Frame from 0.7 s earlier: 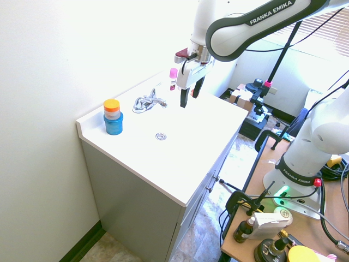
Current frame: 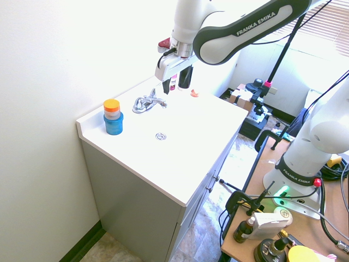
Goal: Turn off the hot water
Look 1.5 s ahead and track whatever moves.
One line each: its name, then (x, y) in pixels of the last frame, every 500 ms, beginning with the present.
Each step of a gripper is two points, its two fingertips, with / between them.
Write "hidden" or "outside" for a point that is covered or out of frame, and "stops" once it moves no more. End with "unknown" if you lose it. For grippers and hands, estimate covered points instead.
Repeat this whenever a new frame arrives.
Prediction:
robot gripper: (167, 94)/(182, 84) (154, 96)/(171, 86) (149, 99)/(165, 88) (145, 102)/(160, 90)

